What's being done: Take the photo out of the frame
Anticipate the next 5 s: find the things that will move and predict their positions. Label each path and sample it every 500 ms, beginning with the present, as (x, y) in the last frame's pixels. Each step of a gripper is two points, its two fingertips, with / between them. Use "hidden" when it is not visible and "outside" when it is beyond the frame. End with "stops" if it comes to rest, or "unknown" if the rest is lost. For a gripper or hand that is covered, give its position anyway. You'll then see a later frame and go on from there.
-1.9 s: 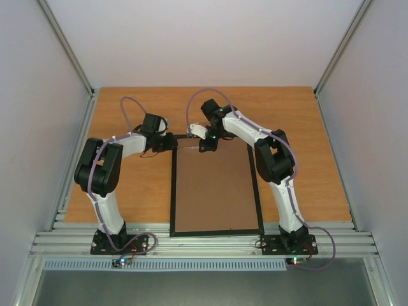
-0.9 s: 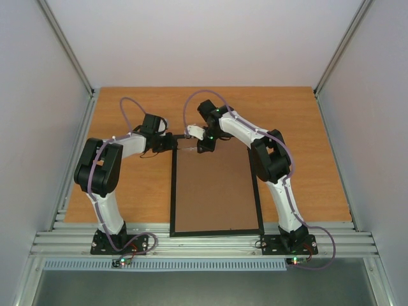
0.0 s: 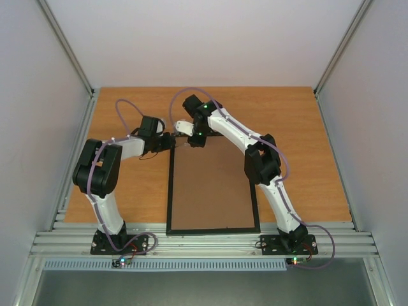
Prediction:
thin clear-handled screwdriver: (189, 144) (184, 143) (184, 145) (183, 151) (182, 156) (181, 158) (181, 160) (177, 154) (181, 148) (187, 139) (190, 142)
robot's left gripper: (173, 144)/(177, 143) (174, 144)/(177, 143) (167, 150)/(173, 147) (161, 154)/(167, 145) (169, 150)/(171, 142) (170, 143)/(170, 142) (170, 142)/(170, 142) (170, 138)/(171, 138) (170, 134)/(171, 134) (168, 133)/(172, 129) (159, 143)/(165, 138)
robot's right gripper: (190, 144)/(190, 142) (173, 139)/(173, 137) (174, 144)/(174, 142) (180, 149)/(180, 146) (168, 151)/(169, 148) (176, 156)/(176, 154) (179, 166)/(180, 158) (177, 158)/(178, 151) (176, 151)/(176, 145) (187, 139)/(187, 136) (196, 144)/(195, 142)

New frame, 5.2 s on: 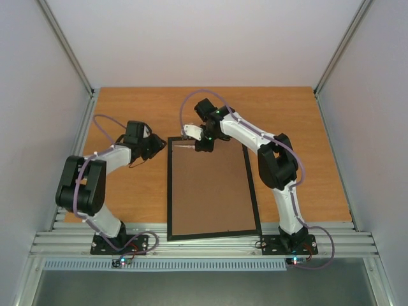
thin clear-handled screwdriver: (190, 147) (189, 152) (188, 152) (187, 151) (185, 148) (181, 145) (175, 143) (170, 140) (176, 139) (181, 146) (178, 153)
robot's left gripper: (160, 148)/(166, 143) (166, 151)/(170, 148) (167, 151)/(170, 148) (168, 150)/(170, 148) (168, 148)/(170, 147) (166, 146)/(168, 144) (165, 144)/(167, 143) (175, 153)/(177, 152) (162, 156)/(165, 153) (157, 149)/(161, 138) (166, 148)/(169, 138)
robot's right gripper: (196, 148)/(196, 146) (195, 154)/(195, 152) (194, 152)/(194, 150) (193, 151)/(192, 149) (190, 149)/(189, 147) (184, 146)/(184, 144) (176, 142)/(176, 139) (155, 139)/(154, 137) (164, 131)/(164, 128) (173, 139)/(173, 136) (164, 149)/(165, 146)

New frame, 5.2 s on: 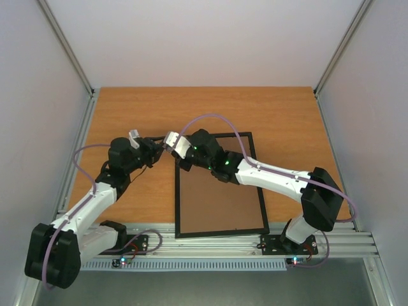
black picture frame with brown backing: (217, 183) (217, 183) (217, 183) (217, 183) (217, 183) (217, 183) (217, 183) (215, 183) (210, 182) (205, 180) (205, 180)
thin clear-handled screwdriver: (177, 156) (176, 157) (173, 155) (172, 152) (176, 152) (211, 149) (218, 149) (218, 150) (217, 151) (215, 153) (214, 154)
robot's left gripper: (167, 142)/(167, 138) (171, 138)/(172, 137) (169, 136)/(169, 136) (168, 137)/(169, 136) (164, 141)/(168, 138) (161, 144)/(174, 140) (170, 145)/(183, 144) (175, 144)/(181, 143) (155, 152)/(158, 151) (146, 164)/(151, 160) (145, 150)/(163, 148)
robot's right gripper: (166, 149)/(166, 146) (174, 159)/(174, 153) (173, 160)/(174, 149) (169, 154)/(171, 145) (175, 150)/(175, 148) (213, 152)/(214, 150) (221, 154)/(222, 152) (221, 154)/(222, 153) (219, 156)/(220, 154) (216, 157)/(217, 155) (215, 158)/(216, 156)

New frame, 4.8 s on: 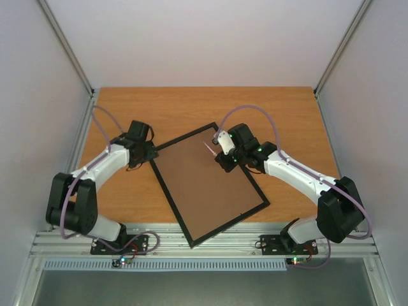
black picture frame with brown backing: (205, 180) (205, 180) (205, 180) (205, 180) (205, 180) (205, 180) (206, 180) (212, 179) (223, 180) (228, 180) (228, 180)
thin clear-handled screwdriver: (214, 153) (214, 156) (214, 157) (214, 157) (213, 158) (213, 158) (213, 158) (213, 159) (213, 160) stops
robot's left gripper: (138, 159)/(154, 153) (152, 140)/(171, 143) (162, 140)/(174, 143) (164, 142)/(172, 144) (155, 146)/(165, 146) (159, 145)/(171, 146) (156, 142)/(163, 142) (145, 153)/(151, 151) (153, 171)/(160, 169) (152, 167)/(167, 165) (177, 147)/(194, 149)
robot's right gripper: (216, 157)/(216, 156) (215, 162)/(216, 160) (215, 162)/(216, 160) (215, 162)/(215, 160) (215, 163)/(216, 161) (215, 162)/(215, 160) (215, 162)/(216, 160) (215, 163)/(216, 161) stops

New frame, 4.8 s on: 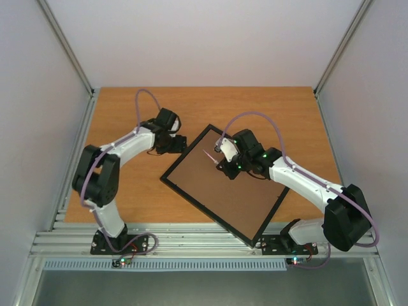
black picture frame with brown backing: (228, 180) (228, 180) (228, 180) (221, 180) (211, 181) (216, 185) stops
thin clear-handled screwdriver: (215, 161) (215, 163) (215, 163) (216, 163) (216, 164) (214, 164) (209, 167) (204, 171) (198, 171) (189, 175) (184, 178)
robot's left gripper: (171, 150)/(188, 150) (182, 144)/(199, 147) (187, 146)/(198, 147) (182, 148)/(189, 148) (161, 157)/(169, 156) (170, 163)/(177, 162) (165, 168)/(173, 166) (161, 172)/(171, 168) (156, 173)/(166, 166) (162, 171)/(168, 167) (160, 174)/(166, 170)
robot's right gripper: (217, 165)/(218, 163) (217, 166)/(218, 165) (217, 166)/(218, 165) (217, 167)/(218, 165) (217, 168)/(218, 166) (217, 168)/(218, 166) (209, 174)/(209, 172) (208, 174)/(208, 172) (201, 172)/(201, 170) (189, 176)/(189, 174) (186, 180)/(185, 178)

